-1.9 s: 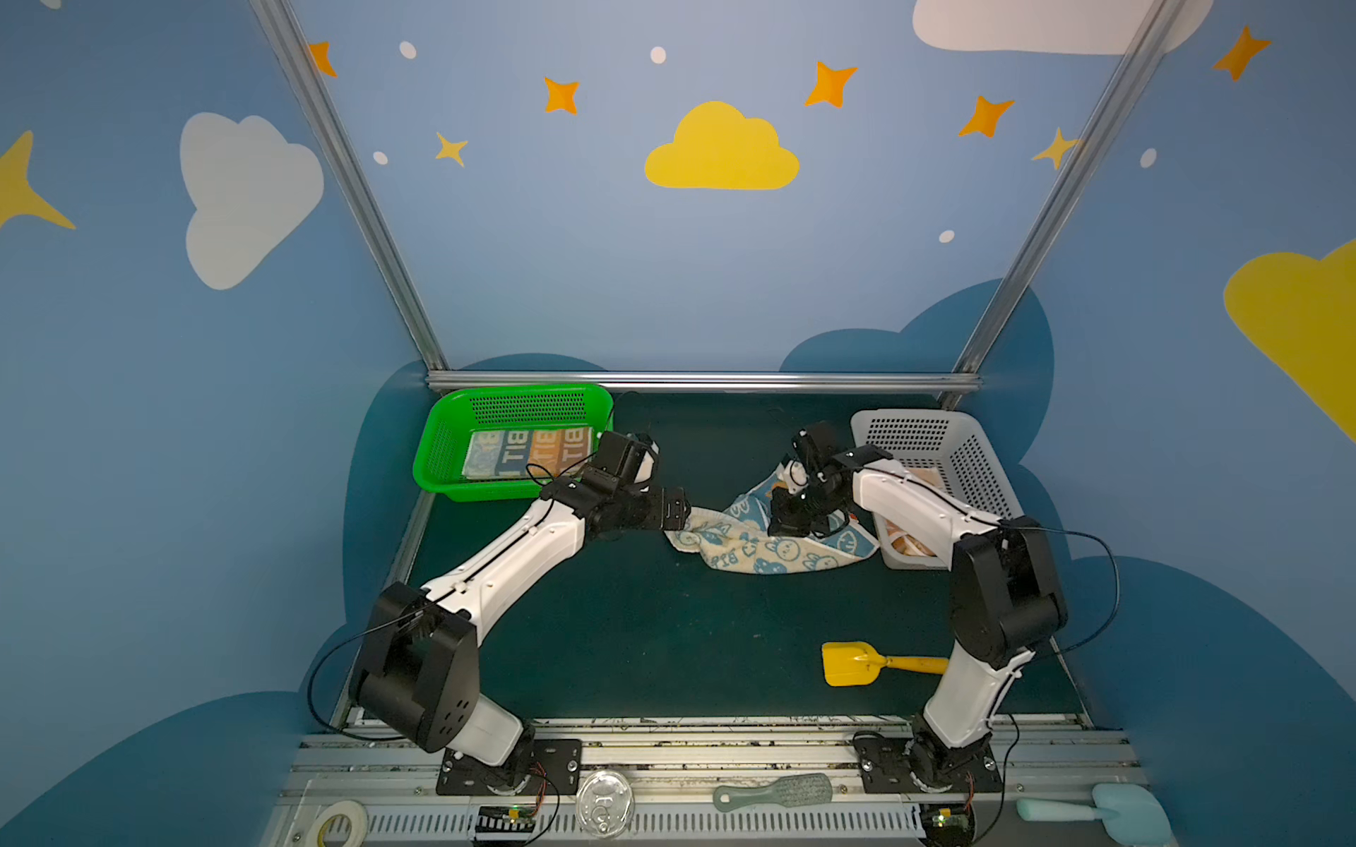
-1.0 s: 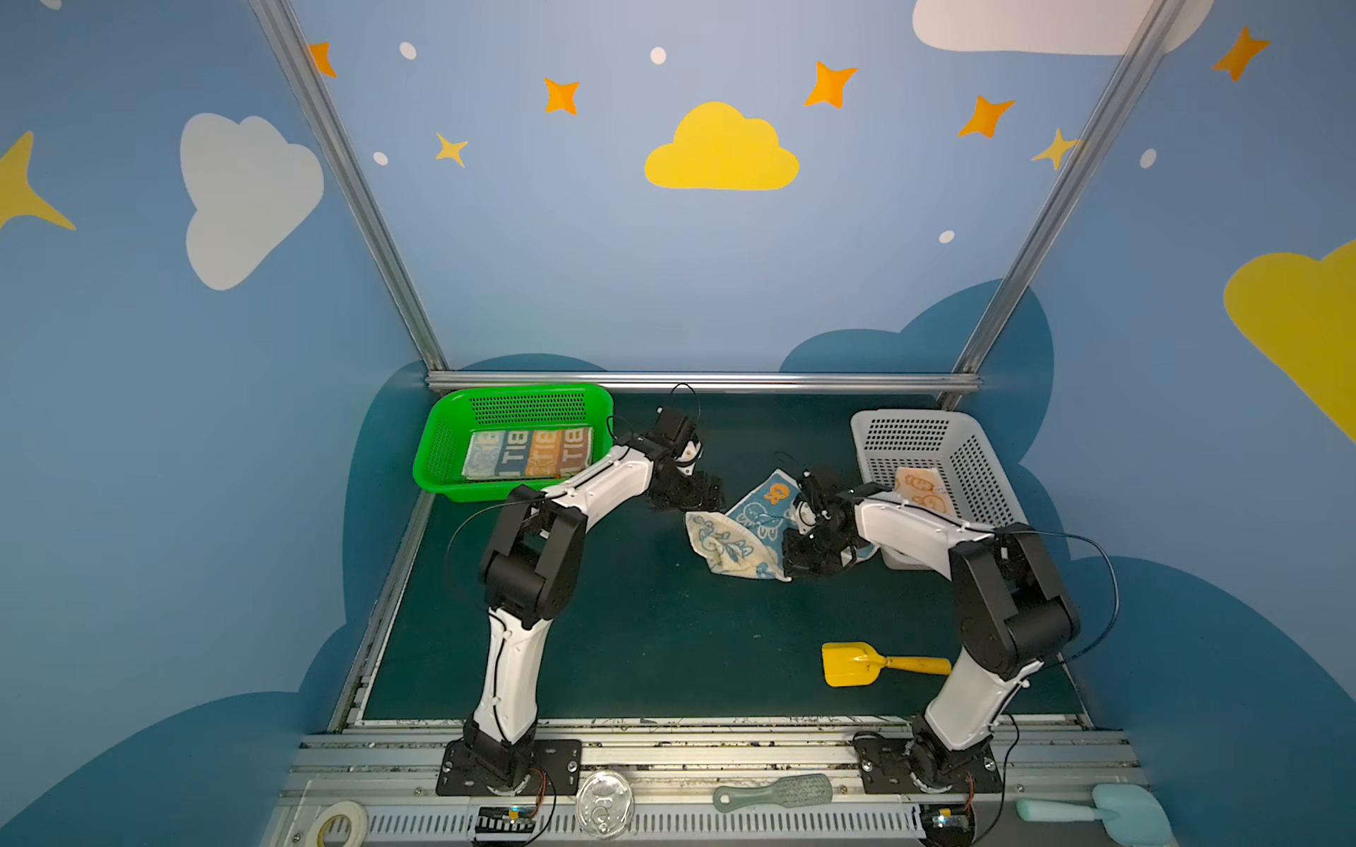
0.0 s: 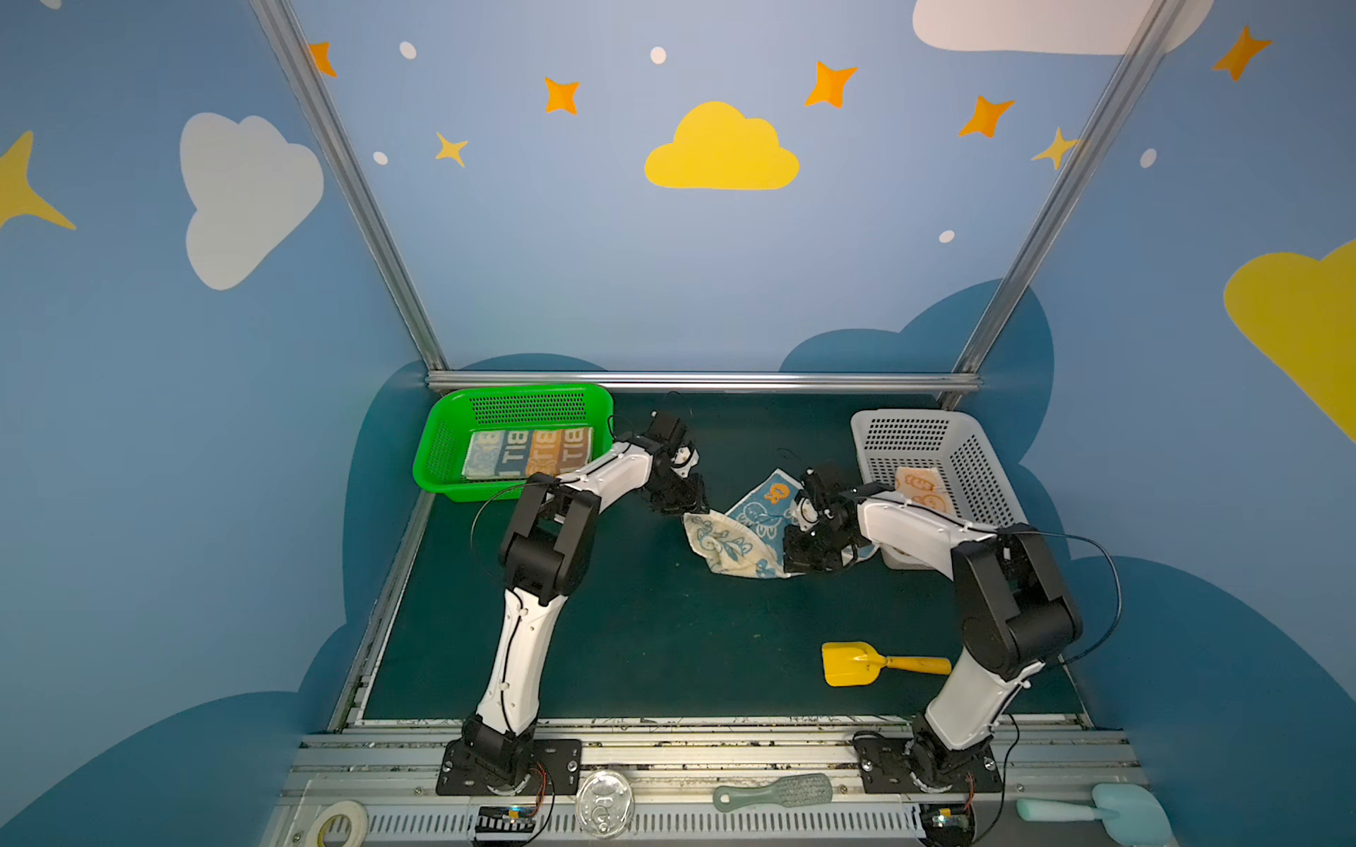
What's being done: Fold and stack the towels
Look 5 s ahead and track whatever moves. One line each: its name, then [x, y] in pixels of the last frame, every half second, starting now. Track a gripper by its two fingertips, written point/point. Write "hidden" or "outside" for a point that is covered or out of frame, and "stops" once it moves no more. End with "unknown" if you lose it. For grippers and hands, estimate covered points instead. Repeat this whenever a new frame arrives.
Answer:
blue and cream rabbit-print towel: [775, 531] [775, 531] [768, 518] [756, 467] [751, 482] [747, 496] [742, 504] [735, 483] [735, 516] stops
robot's left gripper: [692, 512]/[708, 511] [699, 511]/[701, 511] [688, 455]/[688, 455] [674, 366]/[674, 366] [653, 326]/[653, 326] [649, 343]/[649, 343] [670, 373]/[670, 373] [672, 390]/[672, 390] [675, 467]/[675, 467] [677, 499]/[677, 498] [678, 482]/[678, 482]
robot's right gripper: [786, 568]/[786, 568] [786, 567]/[786, 568] [791, 497]/[791, 497] [814, 393]/[814, 393] [840, 338]/[840, 338] [889, 344]/[889, 344] [821, 373]/[821, 373] [804, 388]/[804, 388] [802, 472]/[802, 473] [802, 508]/[802, 508] [810, 479]/[810, 479]

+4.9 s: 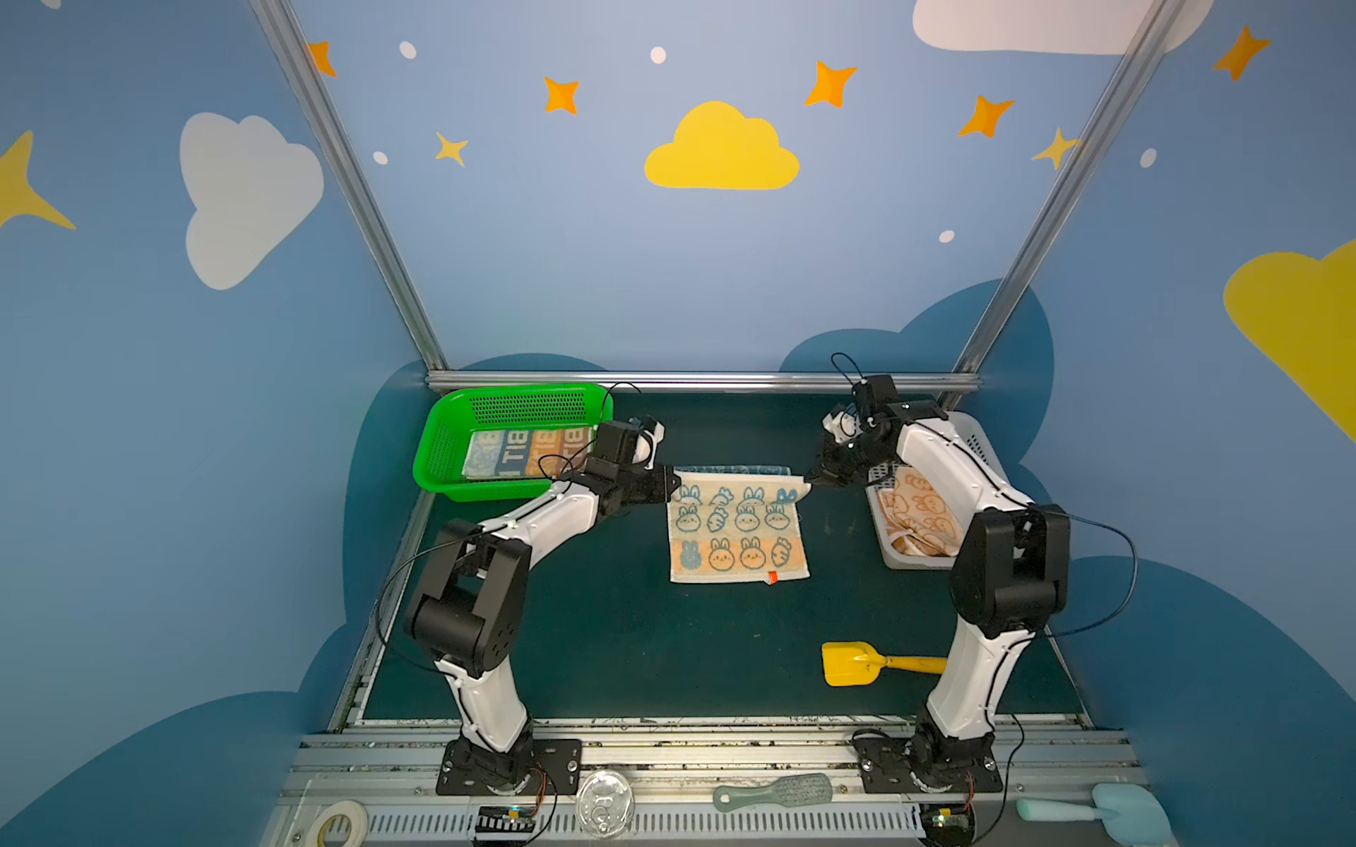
robot's left gripper: [677, 481]/[677, 481] [676, 524]/[676, 524] [679, 541]/[679, 541] [676, 546]/[683, 545] [679, 543]/[693, 542] [684, 542]/[706, 542] [681, 550]/[708, 552] [667, 508]/[713, 512] [674, 465]/[718, 462] [676, 475]/[715, 463] [676, 486]/[714, 475]
robot's right gripper: [808, 478]/[808, 478] [806, 532]/[806, 532] [804, 544]/[804, 544] [802, 553]/[804, 554] [790, 547]/[810, 556] [777, 539]/[809, 551] [769, 539]/[805, 551] [778, 532]/[817, 547] [762, 463]/[794, 482] [745, 460]/[772, 484] [747, 474]/[773, 497]

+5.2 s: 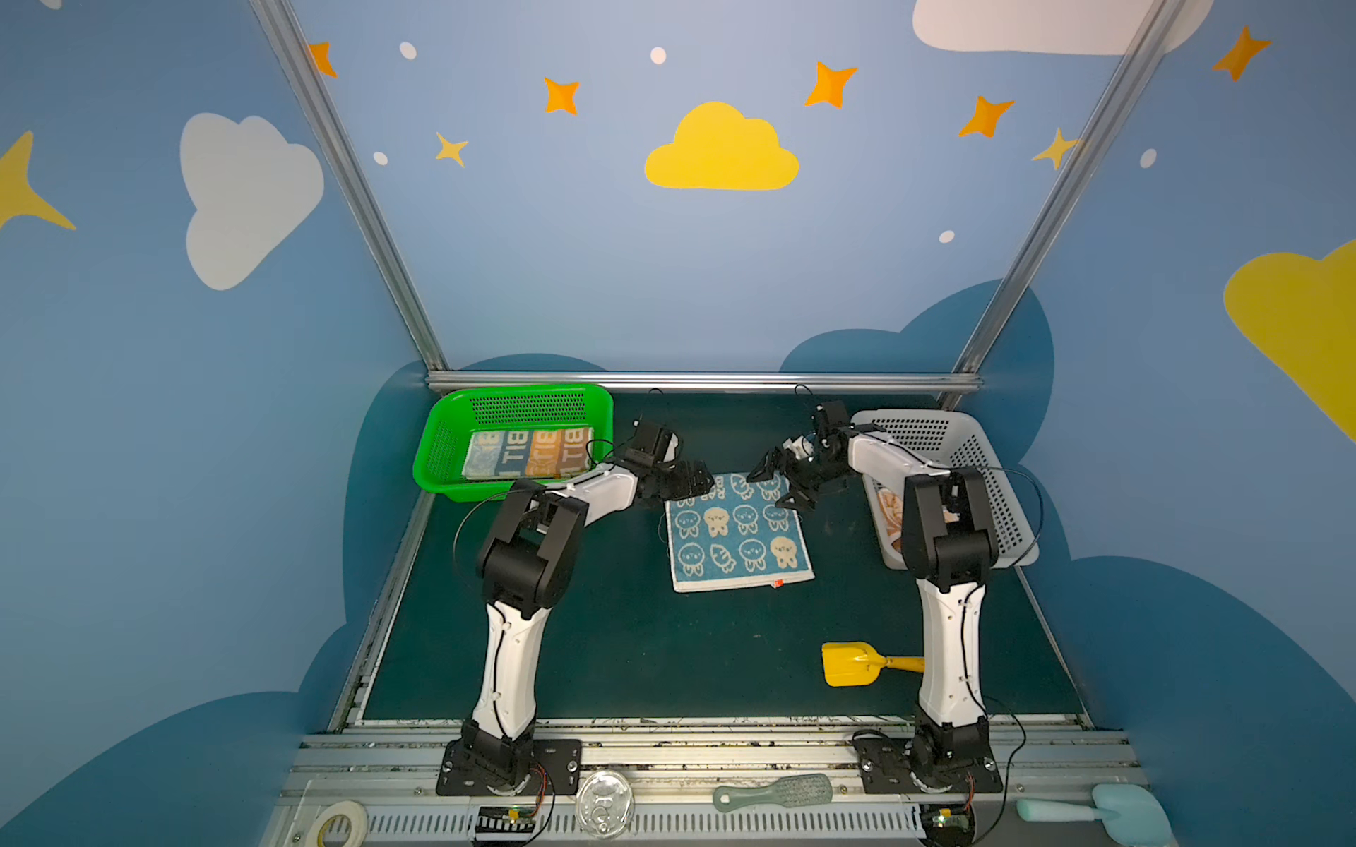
robot's left gripper: [674, 492]/[712, 482] [668, 508]/[709, 502] [657, 514]/[700, 509] [684, 508]/[728, 504] [691, 554]/[735, 550] [670, 550]/[714, 544] [664, 494]/[707, 489] stops
robot's right gripper: [749, 483]/[775, 506] [749, 516]/[778, 538] [747, 539]/[776, 559] [770, 551]/[805, 573] [771, 565]/[806, 587] [755, 565]/[792, 585] [771, 488]/[804, 500] [780, 494]/[804, 500] [775, 494]/[795, 498] [778, 498]/[780, 498] [780, 492]/[780, 492]

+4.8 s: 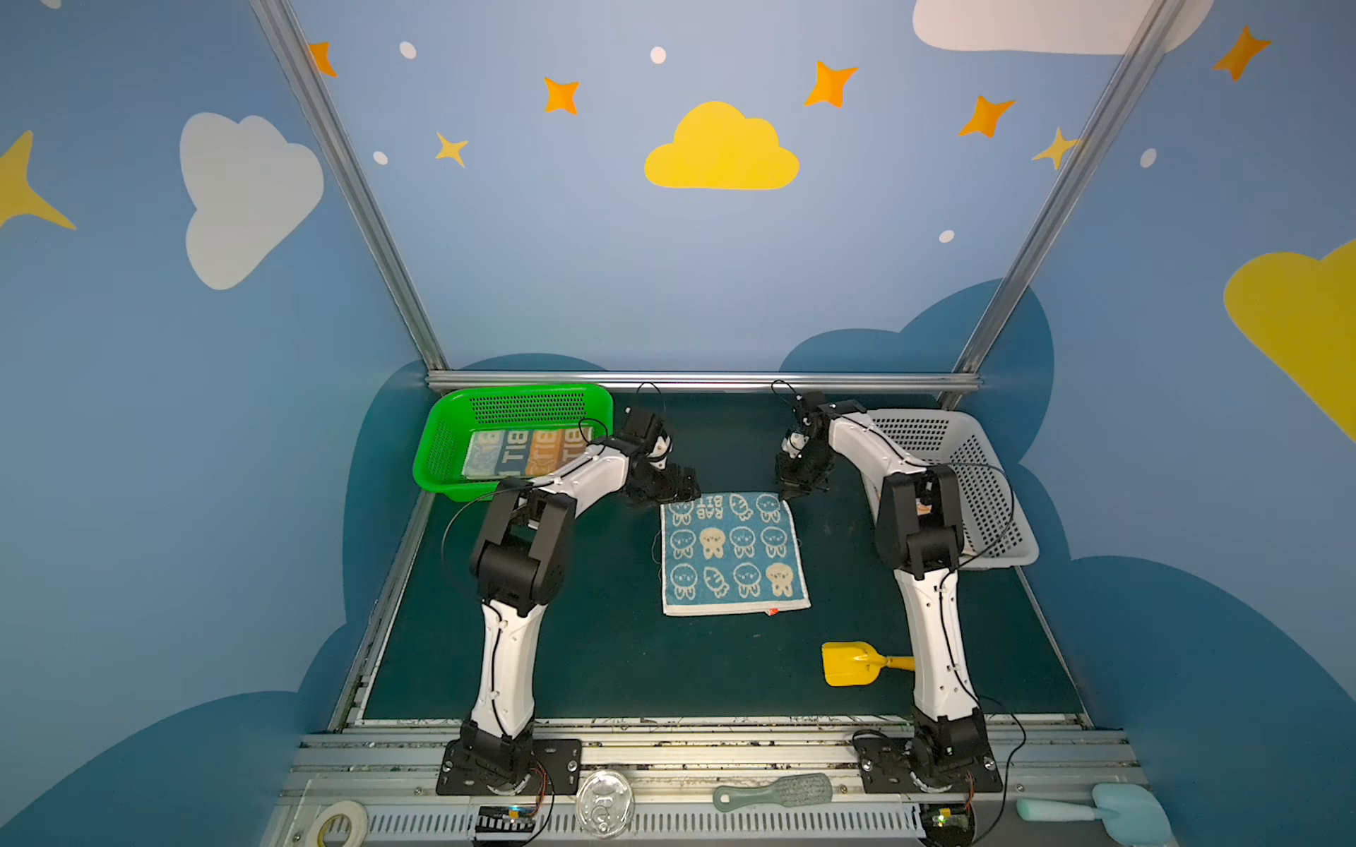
robot's left gripper: [657, 500]/[698, 494] [653, 496]/[687, 494] [662, 493]/[679, 491] [666, 494]/[671, 493] [666, 493]/[666, 493] [662, 470]/[662, 470] [658, 497]/[658, 497] [667, 545]/[667, 545] [667, 537]/[667, 537] [661, 504]/[661, 504] [658, 521]/[658, 521]
robot's right gripper: [780, 497]/[780, 497] [781, 490]/[781, 490] [781, 490]/[782, 490] [783, 490]/[783, 490] [783, 489]/[784, 489] [789, 476]/[789, 476] [795, 503]/[795, 503] [802, 555]/[802, 555] [792, 545]/[792, 545] [793, 507]/[793, 507] [795, 541]/[795, 541]

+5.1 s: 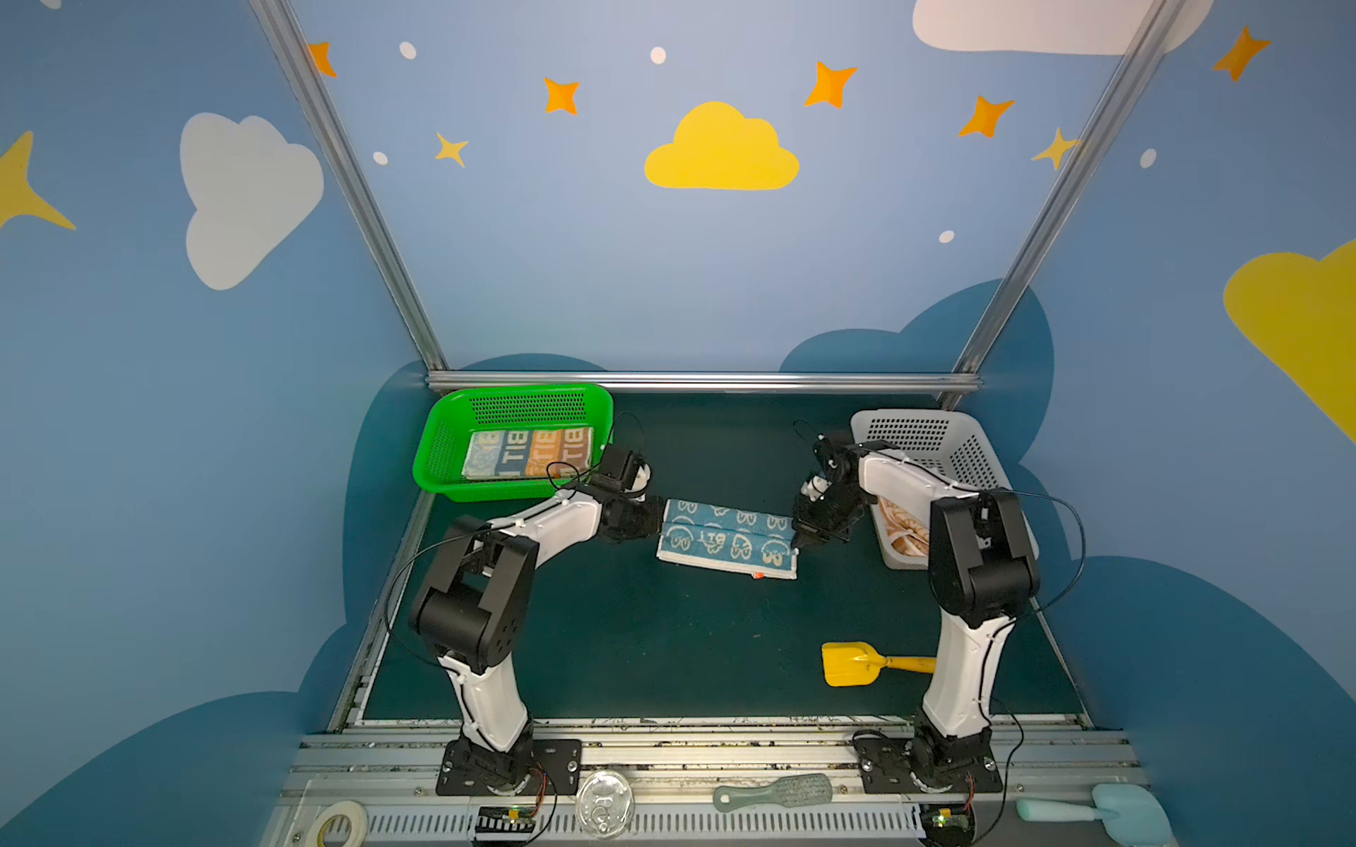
robot's left gripper: [658, 523]/[658, 523] [659, 526]/[659, 526] [661, 536]/[661, 536] [661, 540]/[661, 540] [661, 528]/[661, 528] [661, 540]/[666, 540] [667, 514]/[703, 511] [679, 553]/[718, 547] [679, 559]/[722, 554] [656, 536]/[702, 533] [637, 556]/[683, 551]
robot's right gripper: [795, 545]/[795, 545] [797, 538]/[797, 538] [795, 559]/[796, 560] [795, 561]/[795, 561] [798, 551]/[798, 551] [791, 571]/[799, 573] [773, 544]/[808, 558] [758, 567]/[791, 588] [751, 543]/[785, 562] [778, 523]/[817, 538] [766, 545]/[807, 556]

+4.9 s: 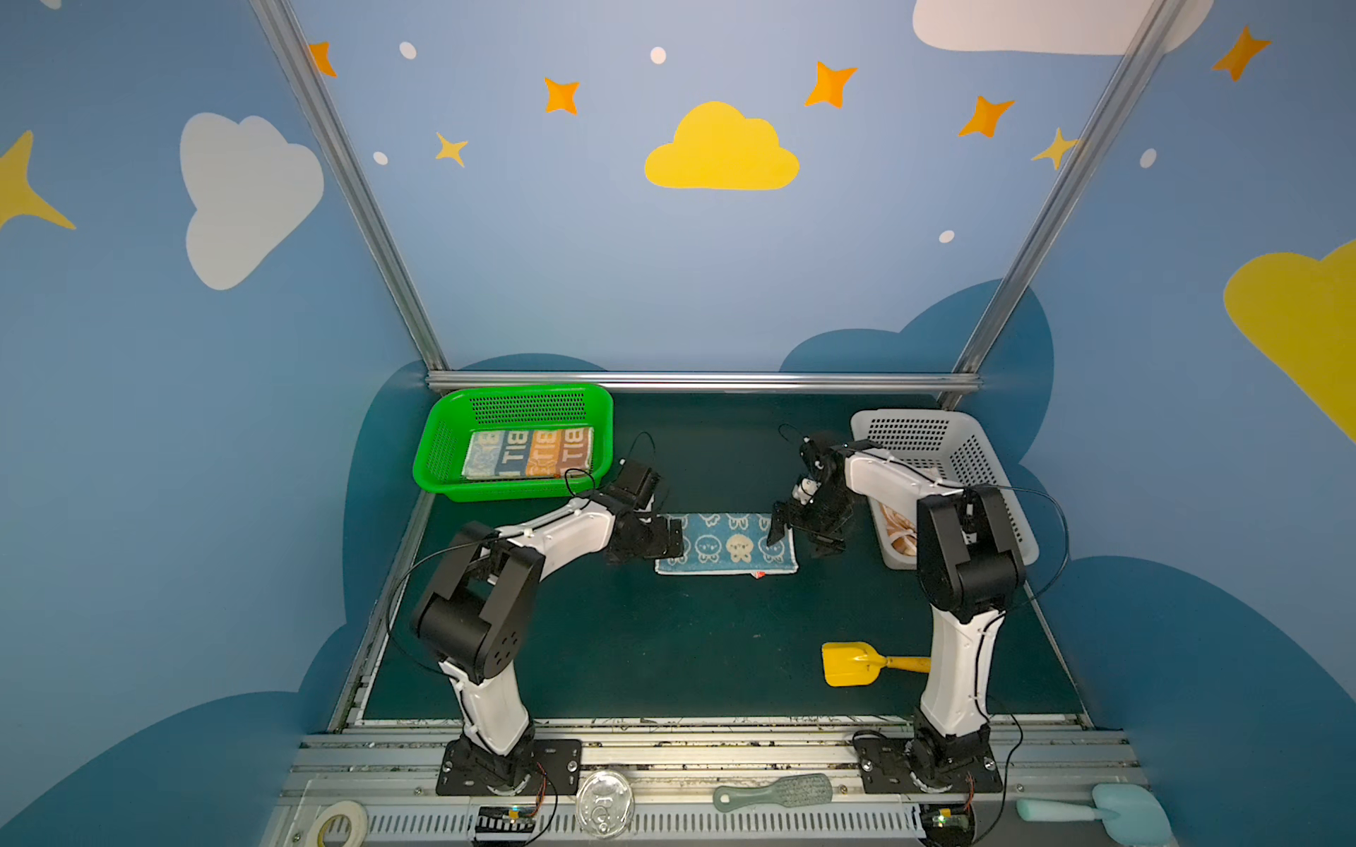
blue and cream rabbit-print towel: [725, 544] [725, 544] [718, 542] [681, 503] [625, 436] [578, 434] [554, 443] [542, 444] [539, 443] [532, 443] [528, 447]
robot's left gripper: [636, 554]/[682, 548] [662, 547]/[682, 545] [669, 547]/[670, 547] [641, 480]/[641, 481] [594, 416]/[595, 416] [532, 432]/[532, 432] [512, 444]/[513, 444] [501, 432]/[501, 432] [495, 429]/[495, 429] [484, 431]/[485, 431] [454, 427]/[502, 433]
robot's right gripper: [768, 544]/[809, 555] [752, 547]/[791, 559] [738, 548]/[778, 560] [727, 510]/[765, 523] [703, 461]/[741, 472] [673, 441]/[709, 445] [654, 438]/[689, 438] stops

